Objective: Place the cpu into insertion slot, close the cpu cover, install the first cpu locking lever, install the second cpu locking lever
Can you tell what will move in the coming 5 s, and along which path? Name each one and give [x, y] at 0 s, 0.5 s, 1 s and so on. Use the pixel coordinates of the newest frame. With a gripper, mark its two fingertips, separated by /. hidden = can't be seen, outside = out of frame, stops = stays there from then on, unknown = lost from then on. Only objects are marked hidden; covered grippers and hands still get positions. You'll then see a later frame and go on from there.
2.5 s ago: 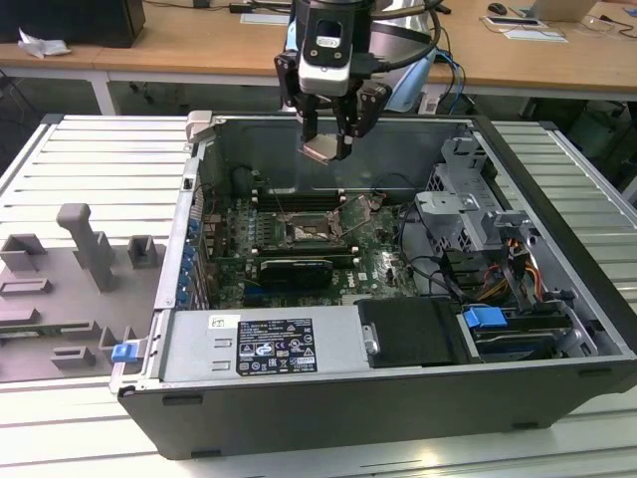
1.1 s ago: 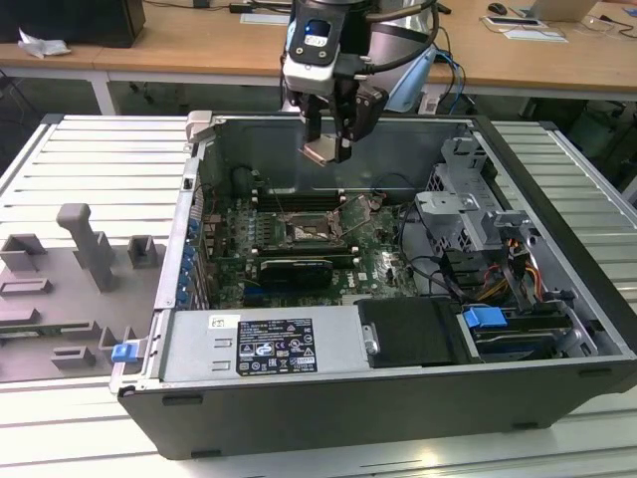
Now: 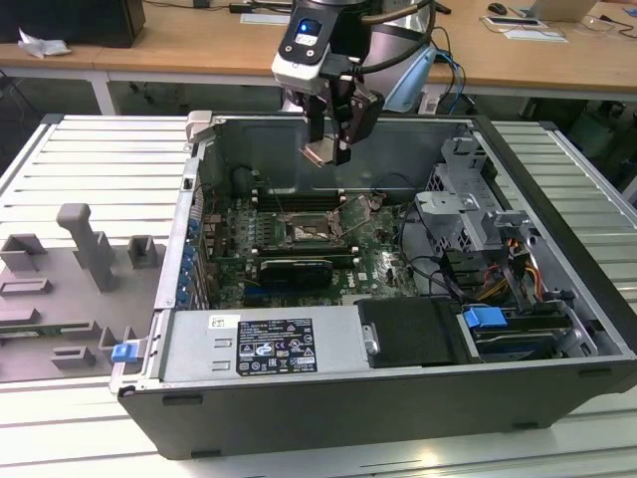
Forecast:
silver CPU chip: [321, 151] [322, 152] [322, 153] [323, 154] [323, 155] [323, 156] [323, 157] [323, 159] [323, 161] stops
gripper: [339, 167]/[317, 149] [338, 168]/[319, 150] [337, 169]/[320, 150] [336, 171]/[321, 151] [335, 172]/[322, 152] [334, 174]/[323, 154] [332, 176]/[324, 155] [331, 177]/[324, 156] [331, 179]/[324, 158] stops

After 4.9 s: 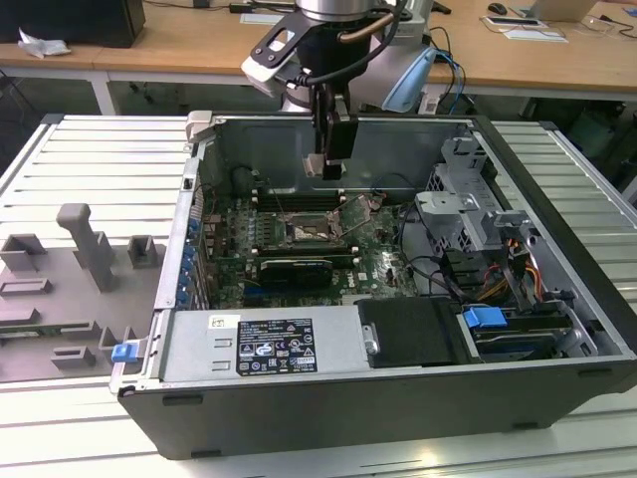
silver CPU chip: [323, 164] [323, 169] [323, 173] [323, 179] [321, 188] [320, 193] [320, 195] [320, 197] [319, 199] [318, 202] [317, 205]
gripper: [331, 183]/[324, 162] [331, 187]/[324, 166] [331, 191]/[324, 171] [330, 199]/[323, 178] [329, 207]/[323, 186] [328, 211]/[322, 190] [328, 212]/[322, 191] [327, 214]/[321, 193] [326, 217]/[320, 197] [324, 221]/[319, 201] [322, 221]/[318, 202]

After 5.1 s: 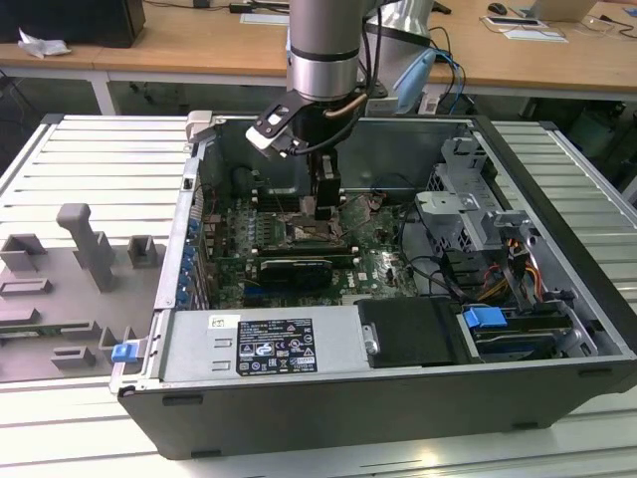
silver CPU chip: [317, 205] [315, 211] [313, 216] [311, 220] [310, 223] stops
gripper: [322, 222]/[318, 202] [321, 226]/[317, 207] [318, 231]/[314, 212] [316, 234]/[312, 215] [315, 237]/[311, 218] stops

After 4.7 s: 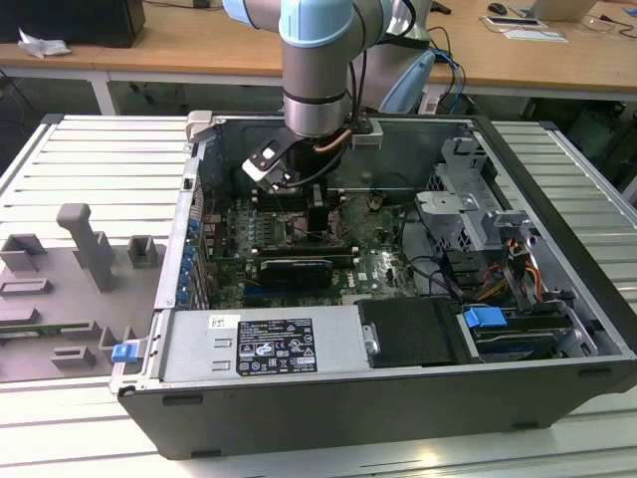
gripper: [315, 242]/[311, 220] [315, 238]/[312, 216] [315, 234]/[313, 221] [314, 227]/[314, 226] [314, 226]/[314, 225] [314, 224]/[314, 224] [314, 223]/[314, 223] [320, 223]/[320, 223] [321, 219]/[321, 219] [321, 213]/[321, 213] [322, 207]/[322, 207]

